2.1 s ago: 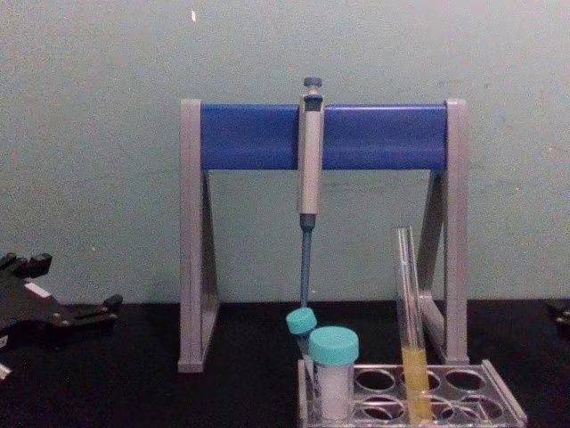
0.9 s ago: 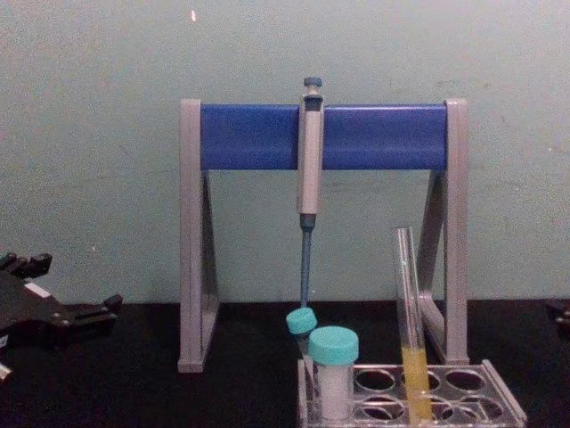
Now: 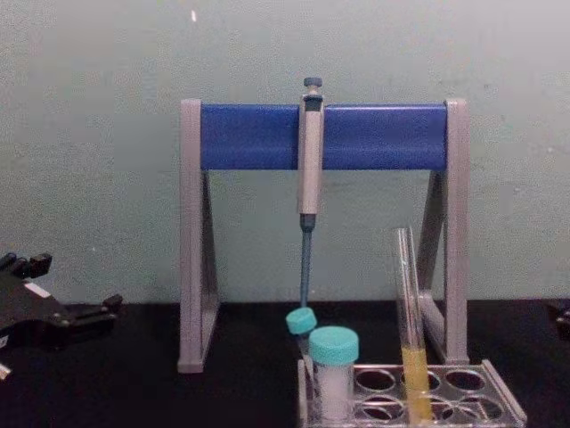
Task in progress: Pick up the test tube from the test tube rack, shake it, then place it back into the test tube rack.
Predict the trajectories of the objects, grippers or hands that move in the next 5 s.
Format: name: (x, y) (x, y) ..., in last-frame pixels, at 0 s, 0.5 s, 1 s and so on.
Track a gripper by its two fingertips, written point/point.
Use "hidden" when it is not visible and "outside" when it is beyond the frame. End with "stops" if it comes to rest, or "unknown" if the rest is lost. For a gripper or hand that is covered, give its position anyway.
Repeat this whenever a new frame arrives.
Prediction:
robot's right gripper: (554, 306)/outside (554, 306)/outside (554, 306)/outside (554, 306)/outside (548, 305)/outside (510, 311)/(568, 279) (457, 311)/(507, 286) (402, 305)/(449, 283) (369, 307)/(415, 284) stops

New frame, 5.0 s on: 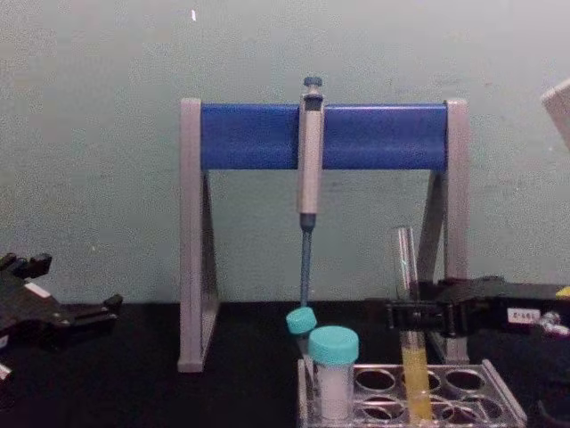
glass test tube with yellow liquid: (412, 335) (414, 335) (419, 334) (415, 328) (421, 299) (422, 235) (416, 226) (412, 218) (413, 223) (414, 227) (417, 228)
robot's right gripper: (370, 308)/(413, 287) (380, 303)/(403, 292) (388, 300)/(400, 294) (384, 293)/(396, 286) (393, 267)/(405, 259) (395, 198)/(408, 192) (385, 181)/(398, 176) (385, 181)/(398, 175) (427, 184)/(441, 178) (430, 204)/(444, 197) (382, 182)/(395, 177)

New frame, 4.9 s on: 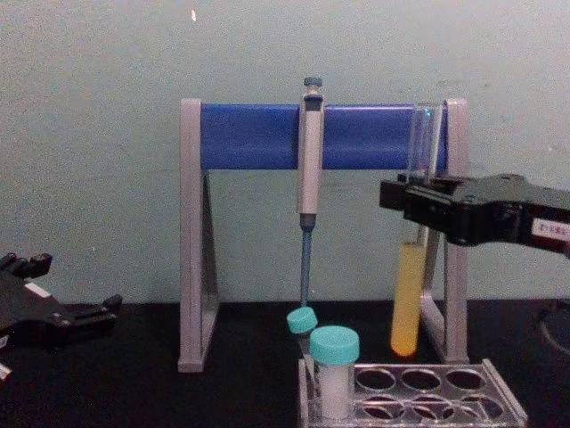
glass test tube with yellow liquid: (415, 231) (426, 214) (432, 208) (434, 206) (461, 210) (474, 233) (419, 222) (414, 210) (426, 210) (471, 219) (444, 233)
robot's right gripper: (387, 190)/(400, 184) (399, 169)/(413, 164) (408, 170)/(422, 165) (409, 170)/(423, 166) (430, 171)/(444, 166) (455, 192)/(469, 186) (384, 182)/(398, 178) (389, 173)/(403, 168) (400, 174)/(414, 168) (444, 182)/(458, 176) (413, 190)/(426, 184)

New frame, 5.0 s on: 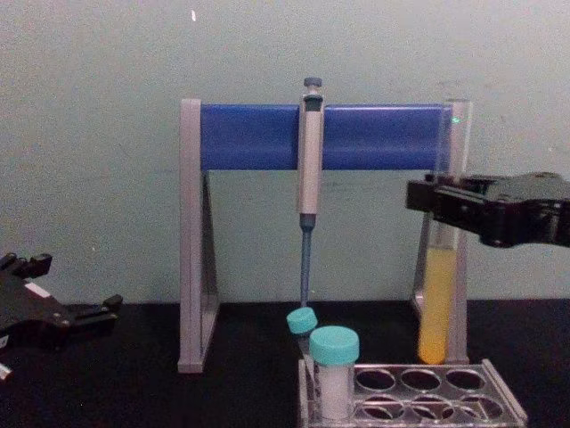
glass test tube with yellow liquid: (444, 233) (411, 209) (423, 209) (436, 208) (446, 213) (445, 241) (439, 258) (435, 269) (431, 294) (427, 319) (425, 332)
robot's right gripper: (413, 190)/(426, 184) (383, 168)/(397, 164) (404, 173)/(418, 168) (407, 169)/(422, 164) (420, 171)/(434, 166) (417, 198)/(431, 192) (412, 217)/(426, 211) (407, 229)/(421, 223) (402, 258)/(416, 251) (401, 281)/(415, 274) (399, 299)/(412, 292)

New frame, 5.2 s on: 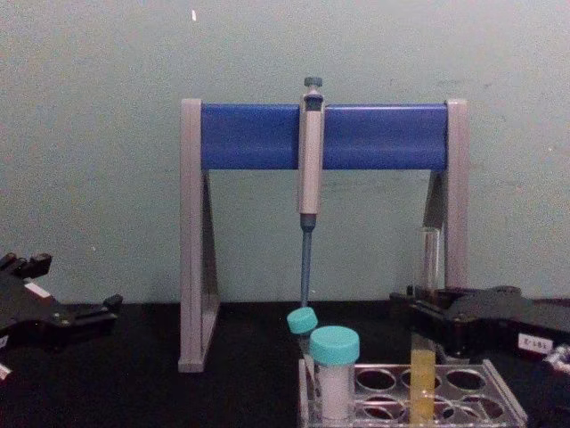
glass test tube with yellow liquid: (424, 337) (424, 337) (415, 336) stops
robot's right gripper: (397, 301)/(410, 295) (397, 303)/(410, 296) (390, 306)/(414, 294) (377, 312)/(425, 288) (375, 314)/(429, 287) (400, 323)/(455, 293) (490, 301)/(556, 270) (551, 326)/outside (539, 384)/outside (536, 392)/outside (536, 392)/outside

